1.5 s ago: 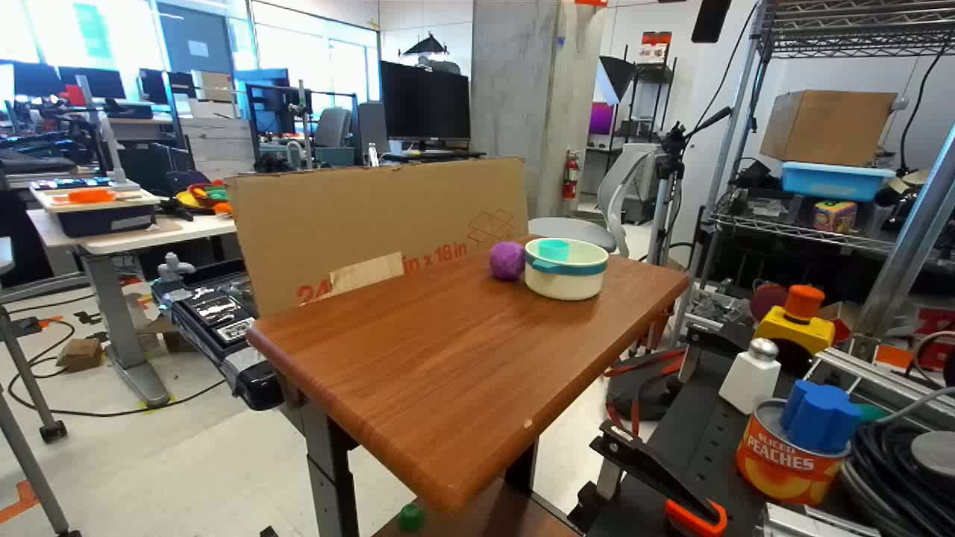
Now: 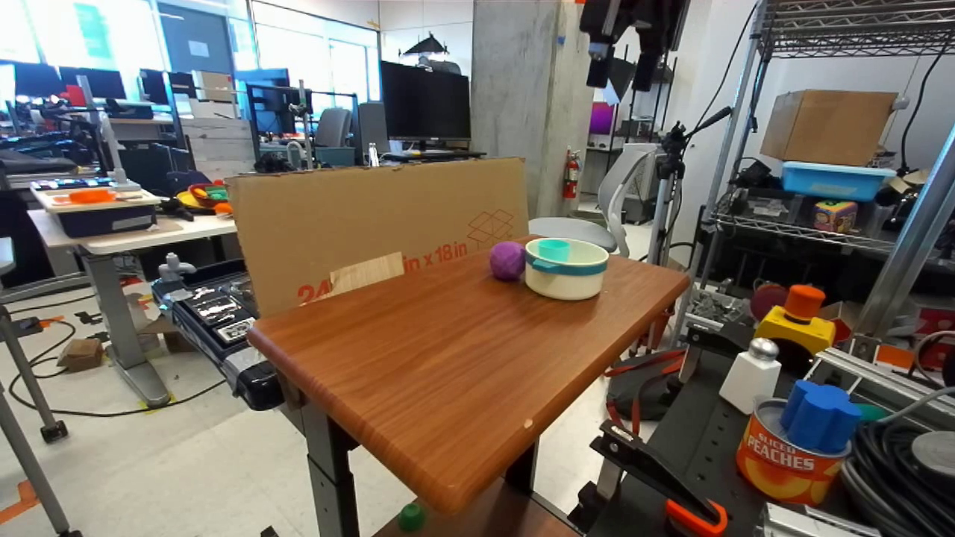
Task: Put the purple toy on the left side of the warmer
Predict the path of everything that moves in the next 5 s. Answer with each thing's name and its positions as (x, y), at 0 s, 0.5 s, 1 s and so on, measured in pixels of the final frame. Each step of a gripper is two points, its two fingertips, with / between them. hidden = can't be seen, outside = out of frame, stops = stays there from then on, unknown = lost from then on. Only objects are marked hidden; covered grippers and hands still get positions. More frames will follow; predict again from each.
purple plush ball: (507, 261) (507, 261) (507, 261) (507, 261) (507, 261) (506, 261) (481, 237) (452, 217) (465, 255) (479, 293) (486, 316)
gripper: (638, 91)/(597, 89) (577, 131)/(536, 136) (537, 171)/(497, 181) (526, 208)/(488, 222) (524, 233)/(488, 251) (513, 253)/(489, 267) (489, 238)/(482, 242) (439, 204)/(431, 206) (460, 287)/(452, 292) (470, 309)/(459, 319) (507, 296)/(479, 327)

